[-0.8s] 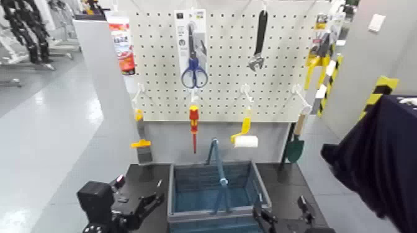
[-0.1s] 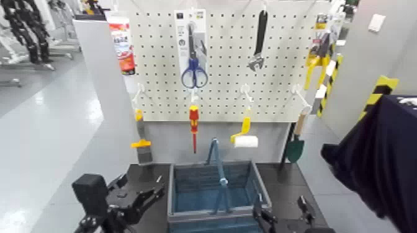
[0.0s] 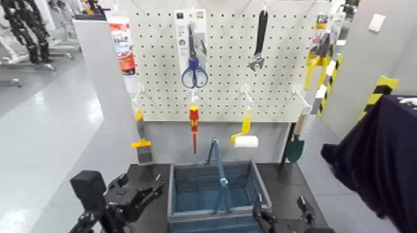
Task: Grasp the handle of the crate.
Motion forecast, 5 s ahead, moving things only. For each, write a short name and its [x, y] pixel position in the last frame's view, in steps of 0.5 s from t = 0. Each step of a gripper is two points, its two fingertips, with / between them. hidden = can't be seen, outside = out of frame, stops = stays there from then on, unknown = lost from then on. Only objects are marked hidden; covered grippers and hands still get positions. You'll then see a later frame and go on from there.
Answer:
robot's left gripper: [128, 178]/[161, 178] [154, 171]/[178, 166] [182, 172]/[196, 160] [197, 169]/[207, 152] [207, 167]/[213, 147] [214, 165]/[218, 144] [221, 161]/[223, 144] [226, 156]/[227, 153] [228, 158]/[228, 157] [231, 163]/[232, 162] [237, 166]/[237, 166]
robot's right gripper: [259, 199]/[300, 200] [258, 199]/[299, 200] [259, 198]/[300, 199] [258, 197]/[299, 199] [255, 196]/[296, 197] [253, 194]/[293, 195] [251, 193]/[292, 194] [251, 193]/[292, 194] [252, 194]/[293, 194] [254, 194]/[294, 195] [255, 196]/[296, 197]

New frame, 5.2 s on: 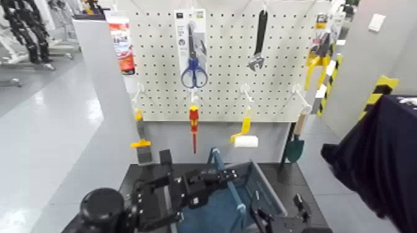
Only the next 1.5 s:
blue-gray plastic crate with handle: [223, 203] [218, 208] [212, 212] [214, 213]
robot's left gripper: [236, 174]/[236, 174] [235, 187]/[235, 187] [231, 193]/[231, 192] [232, 195]/[232, 194]

